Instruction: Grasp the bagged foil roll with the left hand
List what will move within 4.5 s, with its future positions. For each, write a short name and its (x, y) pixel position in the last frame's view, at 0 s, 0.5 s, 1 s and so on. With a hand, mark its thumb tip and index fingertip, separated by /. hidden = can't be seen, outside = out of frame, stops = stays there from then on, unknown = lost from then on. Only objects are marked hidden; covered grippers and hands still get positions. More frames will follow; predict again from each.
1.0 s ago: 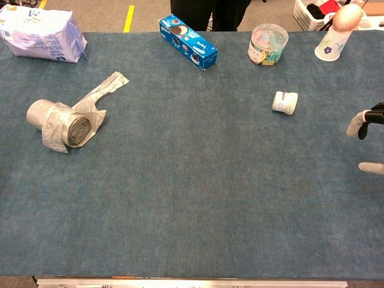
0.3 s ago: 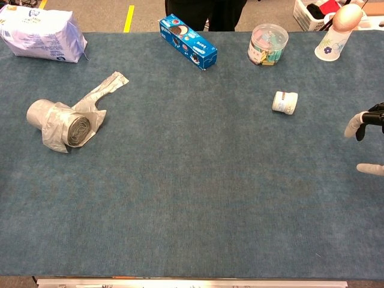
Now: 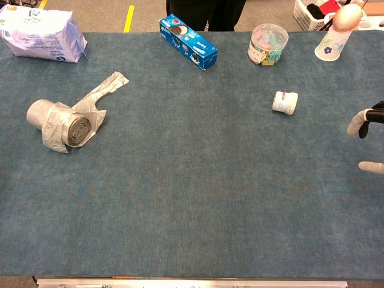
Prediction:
left hand: outside (9, 161)/(20, 115) (43, 157)/(70, 109) (53, 155)/(82, 113) (48, 148)/(76, 108) (50, 145)/(77, 109) (53, 142)/(67, 117) (55, 146)/(89, 100) (54, 146)/(76, 114) (55, 147)/(75, 116)

